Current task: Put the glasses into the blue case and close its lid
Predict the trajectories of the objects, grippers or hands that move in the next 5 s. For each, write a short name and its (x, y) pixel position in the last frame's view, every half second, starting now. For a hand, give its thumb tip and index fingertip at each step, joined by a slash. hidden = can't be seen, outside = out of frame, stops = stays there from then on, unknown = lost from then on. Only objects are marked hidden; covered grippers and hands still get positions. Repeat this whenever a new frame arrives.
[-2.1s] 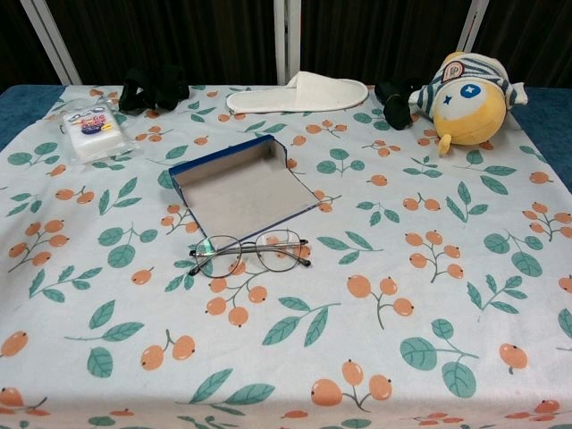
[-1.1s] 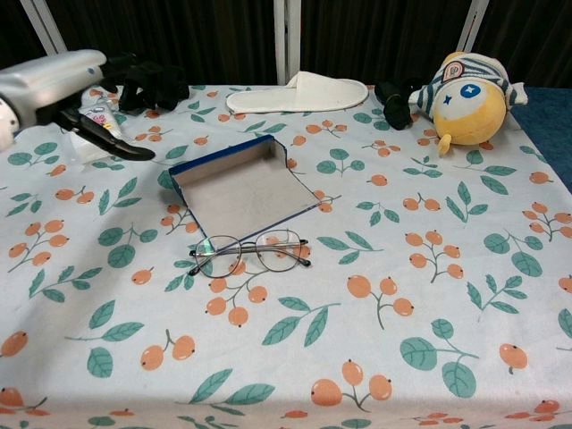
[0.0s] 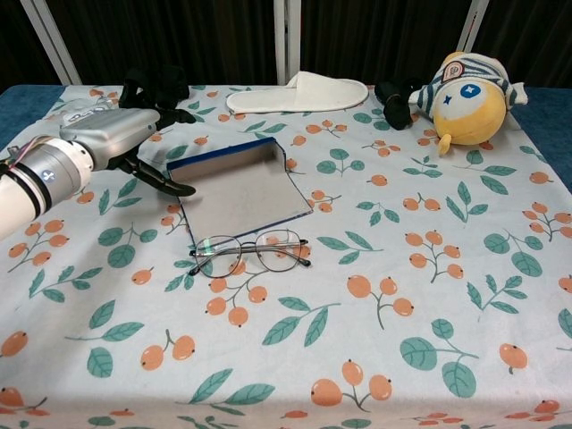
blue glasses case: (236, 189) (221, 189) (218, 189) stops
wire-frame glasses: (249, 253) (249, 253) (249, 253) (249, 253) (249, 253) (246, 252) (242, 252) (238, 248) (222, 205) (214, 175) (214, 175)
five-fingered robot hand: (193, 191)/(194, 121) (174, 170)/(177, 96) (158, 198)/(188, 111) (206, 247)/(240, 184) (240, 256)/(262, 223) (246, 248)/(255, 234) (246, 248)/(249, 240) (241, 241)/(242, 237) (220, 199)/(222, 195) (211, 171)/(213, 166) (214, 170)/(215, 166)

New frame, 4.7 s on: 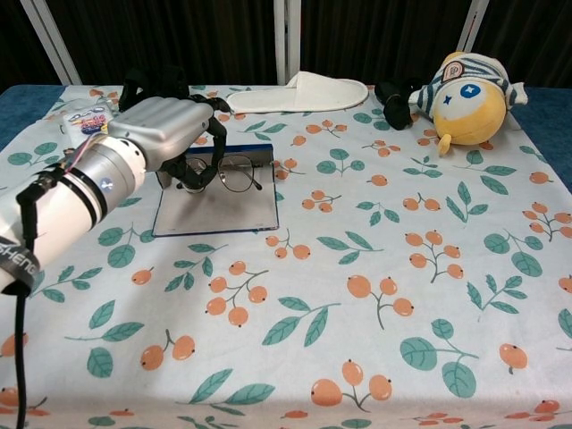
blue glasses case: (216, 190) (216, 190) (216, 189) (216, 189) (216, 189) (216, 189) (216, 189) (216, 189) (215, 185) (214, 179) (215, 180)
five-fingered robot hand: (214, 170)/(214, 165) (214, 171)/(215, 166) (212, 165)/(219, 155) (216, 161)/(240, 100) (231, 196)/(256, 127) (226, 181)/(245, 110) (227, 196)/(252, 105) (216, 226)/(246, 143) (209, 236)/(238, 174) (204, 216)/(222, 190) (199, 201)/(208, 189)

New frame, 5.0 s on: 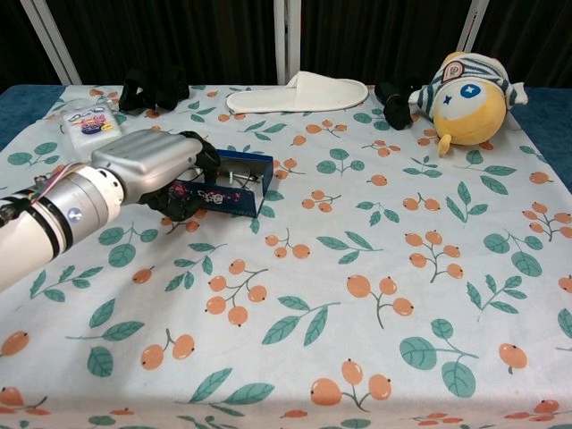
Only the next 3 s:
blue glasses case: (215, 180) (220, 173) (222, 175) (232, 165) (235, 164) stops
five-fingered robot hand: (199, 201)/(208, 189) (204, 177)/(211, 159) (212, 167)/(219, 150) (230, 155)/(240, 139) (228, 156)/(248, 96) (183, 165)/(205, 76) (6, 198)/(0, 134)

